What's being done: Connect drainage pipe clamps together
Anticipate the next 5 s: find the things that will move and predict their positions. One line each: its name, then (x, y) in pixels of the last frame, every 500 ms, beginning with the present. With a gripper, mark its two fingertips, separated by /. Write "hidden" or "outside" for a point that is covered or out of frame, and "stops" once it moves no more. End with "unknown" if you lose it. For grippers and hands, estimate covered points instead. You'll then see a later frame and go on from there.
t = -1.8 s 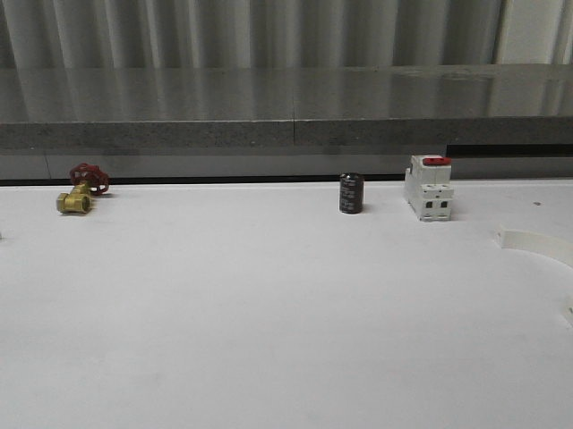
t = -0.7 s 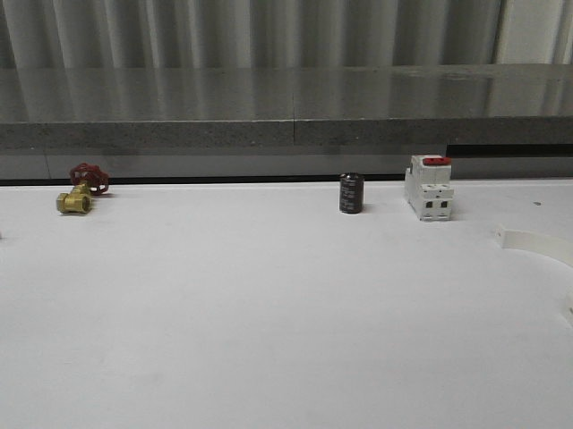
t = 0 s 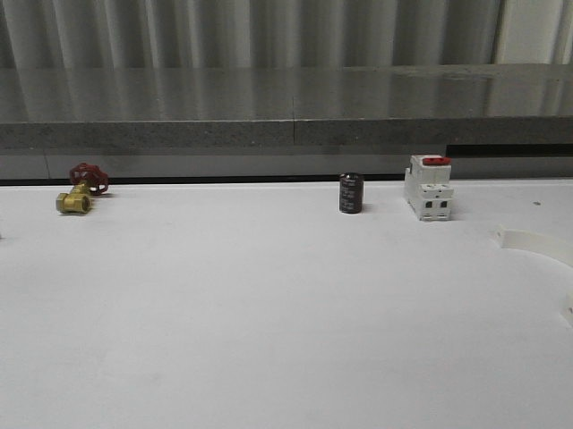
white half-ring pipe clamp: hidden hidden hidden hidden hidden hidden hidden (31, 179) (119, 224) (189, 261) (192, 268)
robot's left gripper: outside outside outside outside outside outside outside outside (110, 197)/(126, 195) (155, 236)/(171, 235) (140, 233)/(183, 231)

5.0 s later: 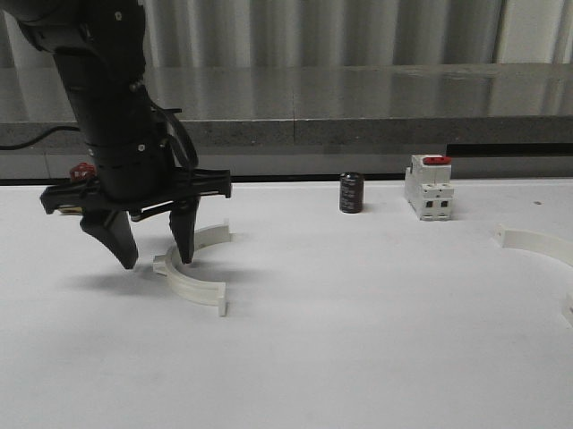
white half-ring pipe clamp: (553, 268) (553, 268) (553, 268) (553, 268) (553, 268) (553, 268) (553, 268) (553, 268) (553, 268) (553, 268) (532, 259)
robot's left gripper: (140, 233)/(183, 231) (101, 106)/(102, 106) outside outside outside stops
robot's right gripper: outside outside outside outside outside outside outside outside outside outside (560, 284)/outside

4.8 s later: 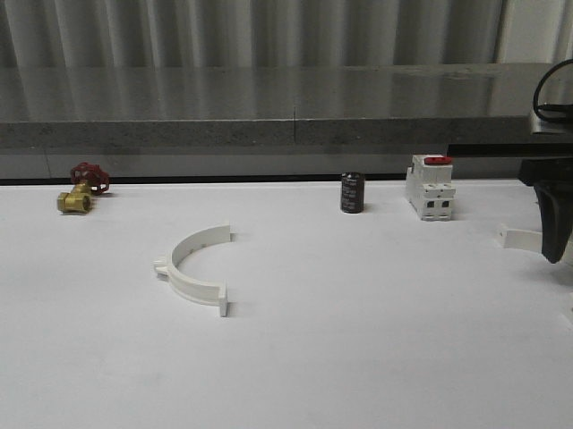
white half-ring pipe clamp: (553, 268) (499, 246) (445, 225) (390, 203) (295, 242) (284, 257) (271, 269) stops
robot's right gripper: (562, 275)/outside outside (564, 257)/outside (415, 209)/(436, 210) (315, 241)/(334, 240) (302, 258)/(322, 258) (288, 272)/(307, 272) (273, 271)/(316, 272) (280, 263)/(329, 261) (358, 231)/(358, 231) (523, 218)/(523, 218)

